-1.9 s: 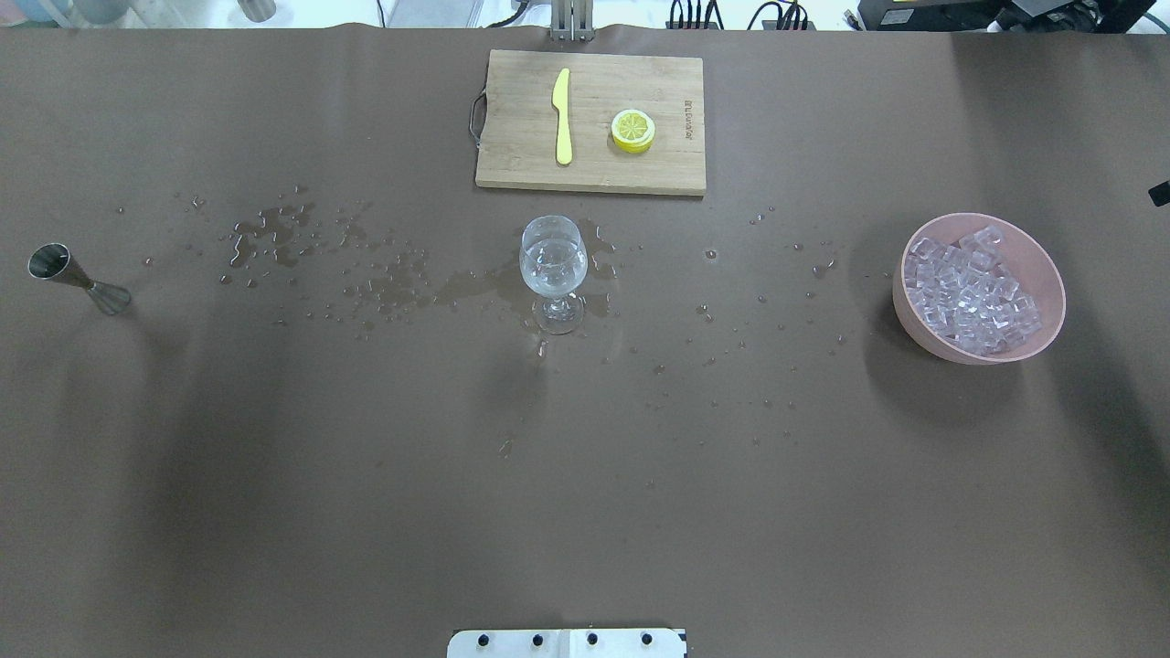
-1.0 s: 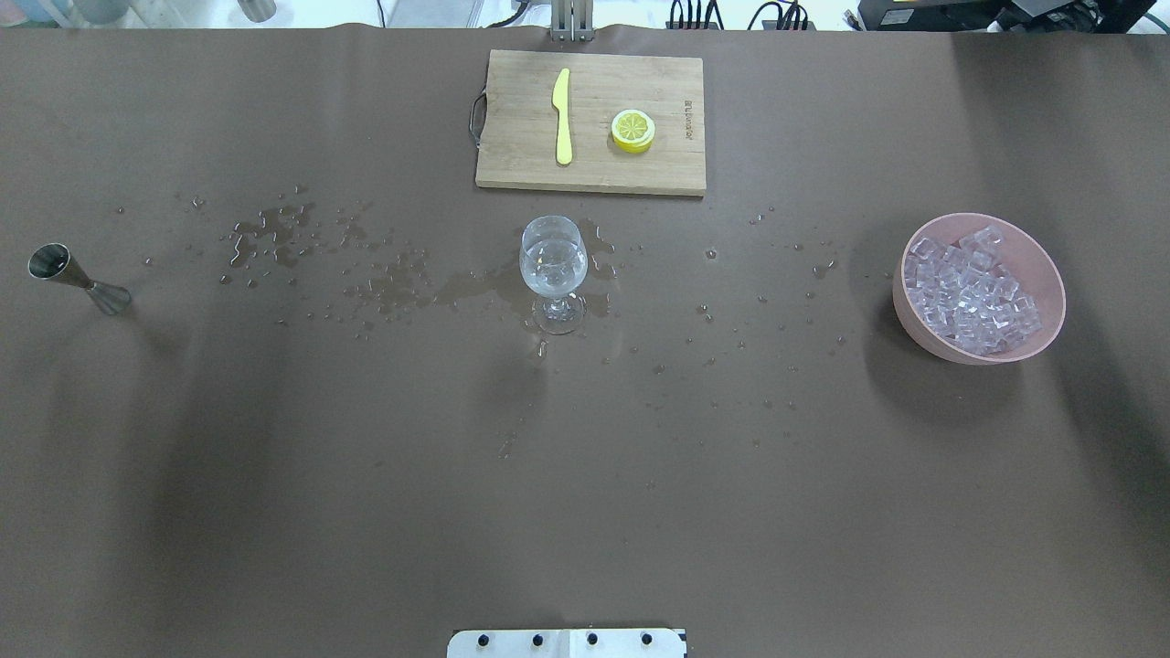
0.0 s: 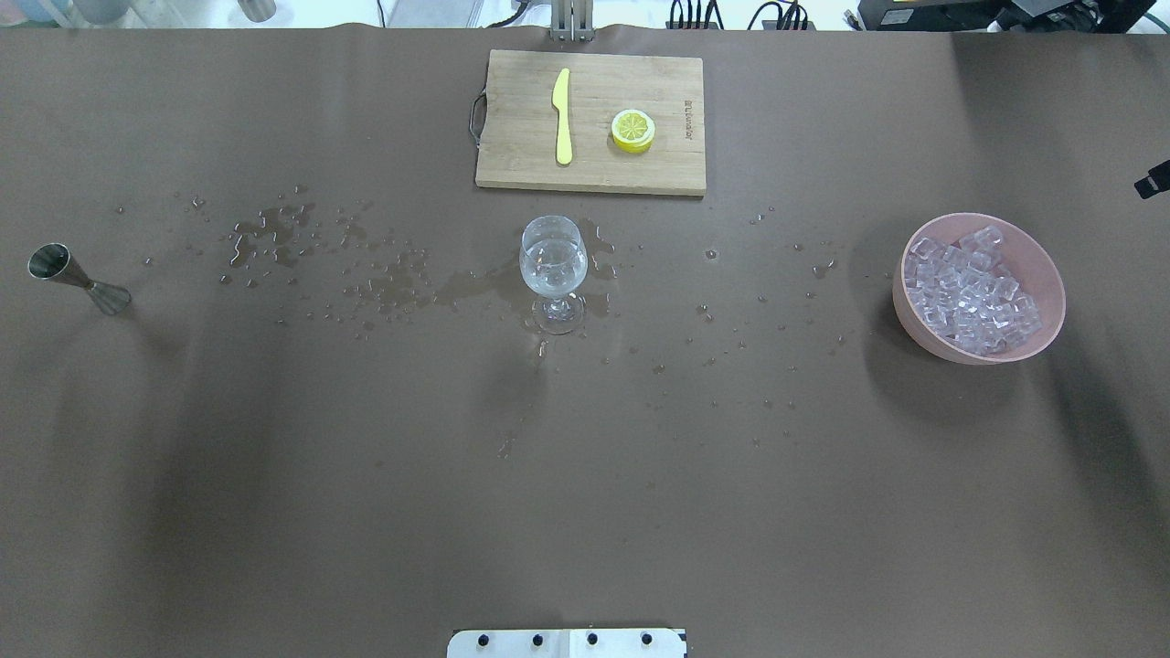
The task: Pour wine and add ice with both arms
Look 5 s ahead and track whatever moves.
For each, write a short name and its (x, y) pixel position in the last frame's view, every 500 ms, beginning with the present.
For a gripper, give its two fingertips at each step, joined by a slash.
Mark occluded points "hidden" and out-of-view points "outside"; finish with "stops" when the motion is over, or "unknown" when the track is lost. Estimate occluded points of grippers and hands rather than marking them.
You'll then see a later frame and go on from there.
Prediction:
robot's left gripper: outside outside outside outside outside outside outside outside outside/(35, 250) (6, 243)/(65, 260) (21, 251)/(79, 269)
robot's right gripper: (1144, 191)/outside (1142, 193)/outside (1124, 193)/outside (1120, 194)/outside (1116, 197)/outside (1100, 184)/(1162, 173) (1095, 181)/(1157, 171) (1093, 184)/(1152, 174) (1085, 189)/(1144, 179) (1075, 193)/(1133, 182) (1072, 195)/(1130, 184)

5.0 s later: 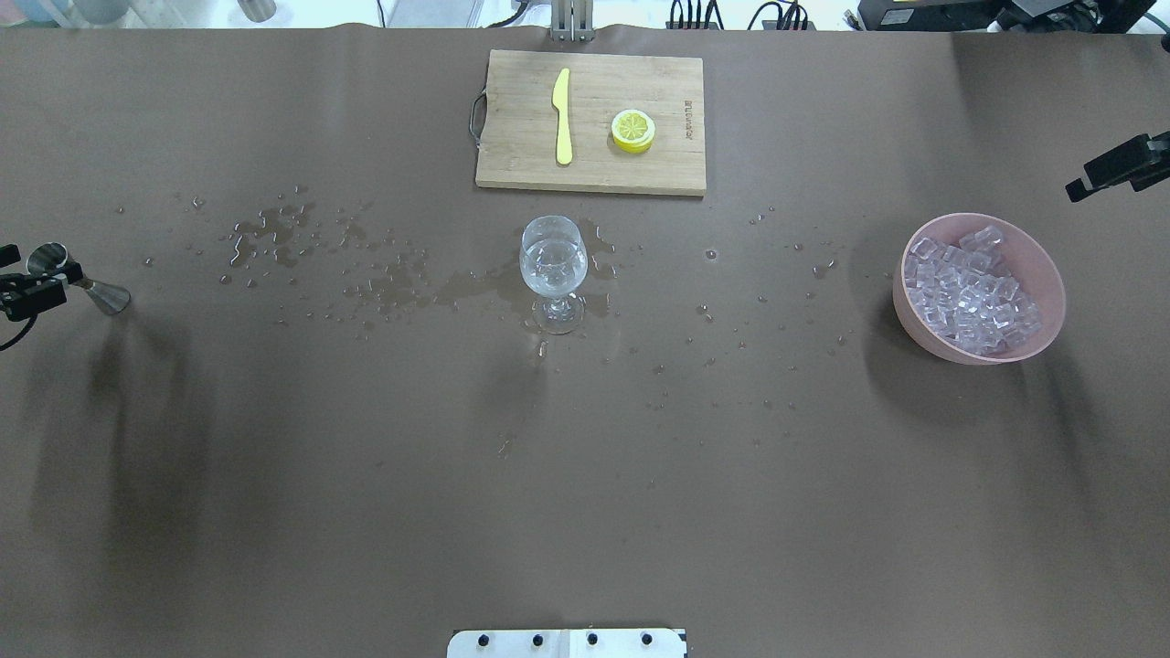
steel jigger: (77, 278) (77, 278) (77, 277) (79, 274) (88, 263) (97, 253) (144, 221) (282, 171) (423, 197) (484, 198) (498, 212)
robot's left gripper: (22, 251)/(80, 269) (42, 251)/(98, 268) (63, 254)/(120, 271) (72, 256)/(126, 271) (87, 264)/(118, 273) (106, 261)/(119, 265) (175, 214)/(188, 219) (304, 170)/(319, 175) (431, 191)/(447, 199) (476, 192)/(490, 203) (482, 202)/(494, 215)

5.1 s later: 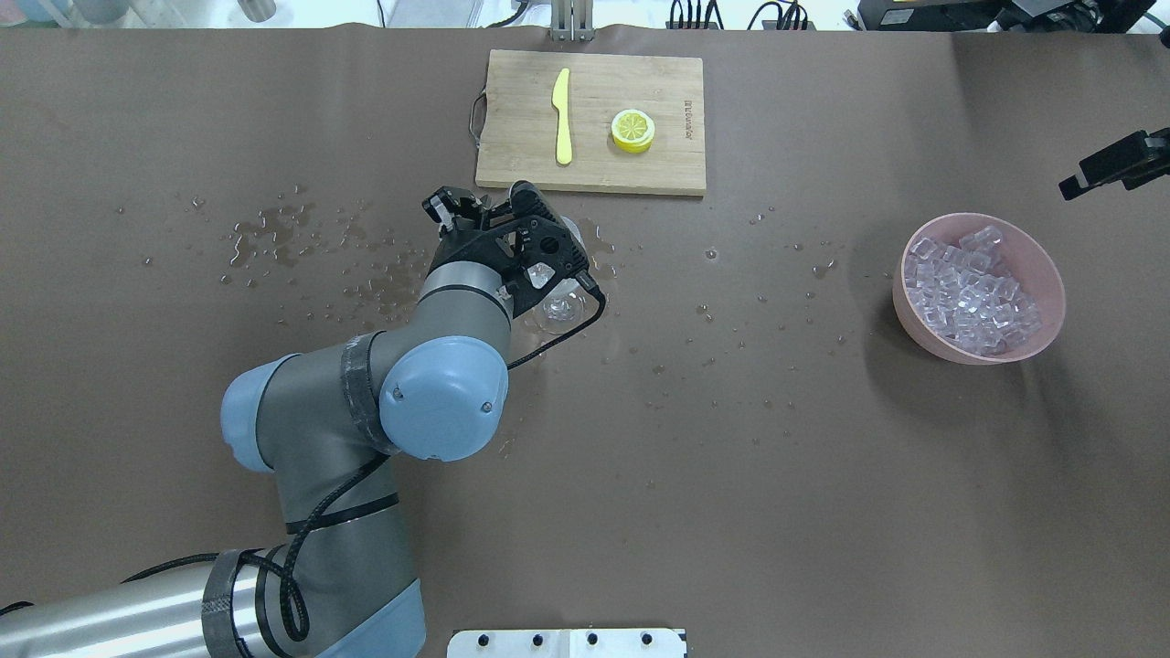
steel jigger: (499, 218) (491, 218) (486, 215) (478, 207) (466, 194) (455, 186) (451, 181) (380, 179) (240, 182) (131, 217) (82, 245)
robot's left gripper: (484, 202)/(496, 216) (484, 204)/(493, 219) (478, 197)/(484, 213) (473, 187)/(476, 204) (457, 174)/(458, 192) (446, 167)/(445, 186) (461, 162)/(465, 180) (362, 156)/(375, 170) (231, 171)/(247, 180) (133, 218)/(147, 223) (93, 241)/(107, 245)
robot's right gripper: (1066, 192)/(1122, 182) (1065, 192)/(1122, 182) (1064, 188)/(1121, 179) (1061, 184)/(1119, 176) (1061, 184)/(1118, 177) (1059, 183)/(1117, 176) (1059, 182)/(1116, 175) (1058, 182)/(1116, 174) (1057, 179)/(1115, 171) (1043, 177)/(1103, 177) (1033, 180)/(1094, 179)

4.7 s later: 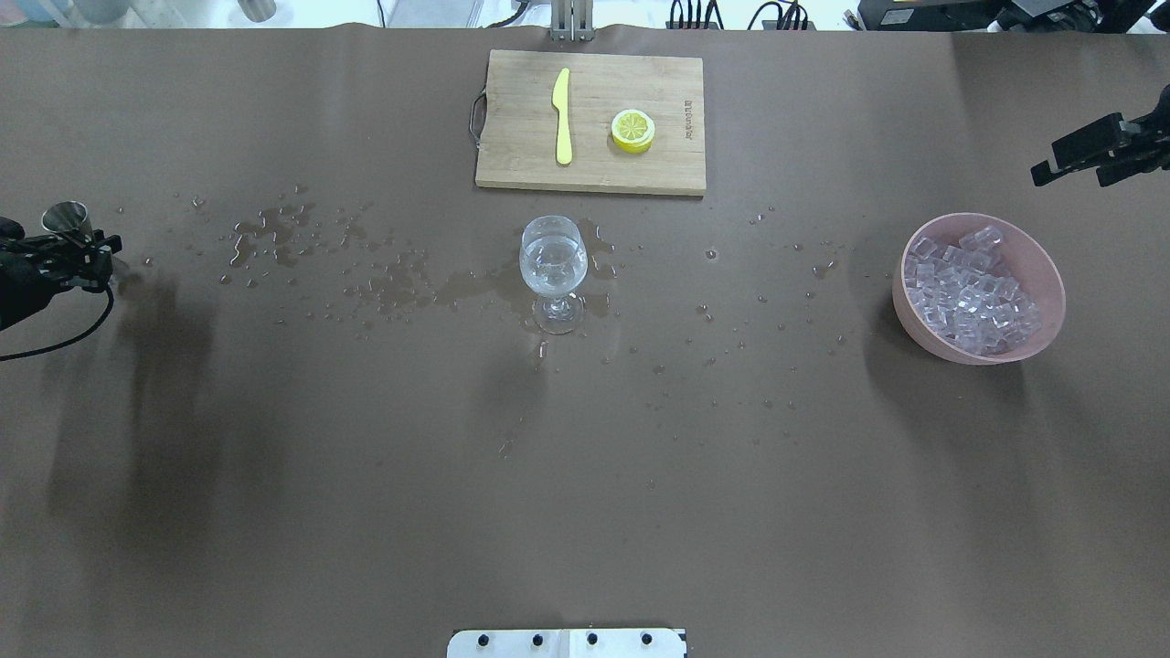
steel jigger: (90, 241) (75, 248) (71, 257) stops
robot's left gripper: (108, 236)/(122, 240) (91, 241)/(105, 245) (72, 239)/(115, 252) (31, 250)/(90, 270) outside/(20, 253) outside outside outside stops
robot's right gripper: (1037, 178)/(1098, 178) (1032, 182)/(1093, 182) (1029, 186)/(1090, 186) (1027, 186)/(1088, 185) (1020, 186)/(1081, 186) (998, 198)/(1061, 194) (976, 248)/(1041, 236) (956, 283)/(1019, 269) (946, 295)/(1006, 282) (951, 301)/(998, 290) (957, 301)/(986, 295)

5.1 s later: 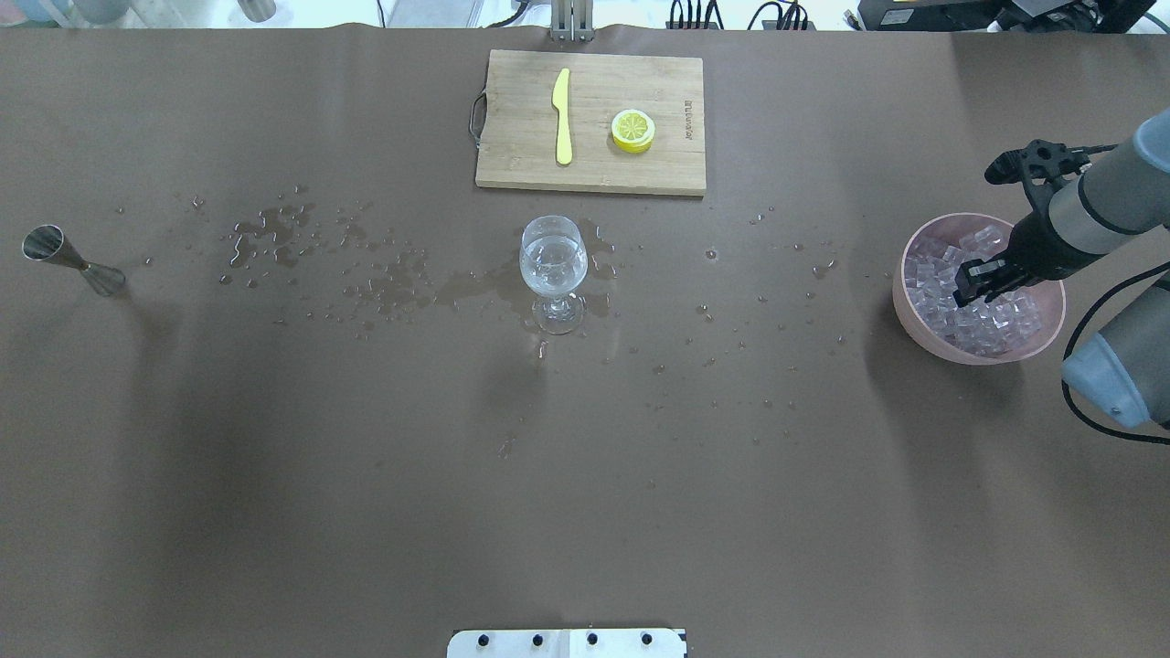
clear ice cube: (967, 300) (926, 260) (793, 211) (640, 201) (572, 224) (550, 259) stops
robot's right gripper: (958, 300)/(980, 295) (919, 261)/(941, 257) (784, 195)/(810, 199) (611, 200)/(640, 207) (539, 202)/(568, 210) (521, 196)/(568, 211) (543, 196)/(623, 220) (747, 187)/(823, 198) (975, 196)/(1046, 188) (1110, 208)/outside outside

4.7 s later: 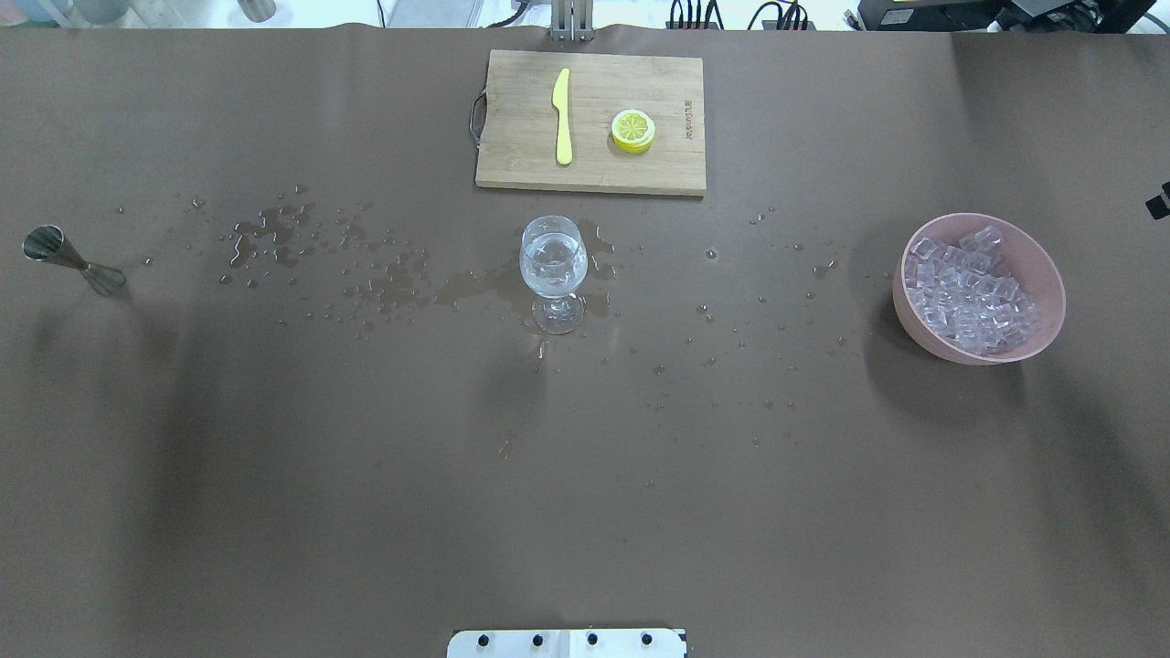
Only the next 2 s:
robot's right gripper: (1153, 210)/outside outside stops

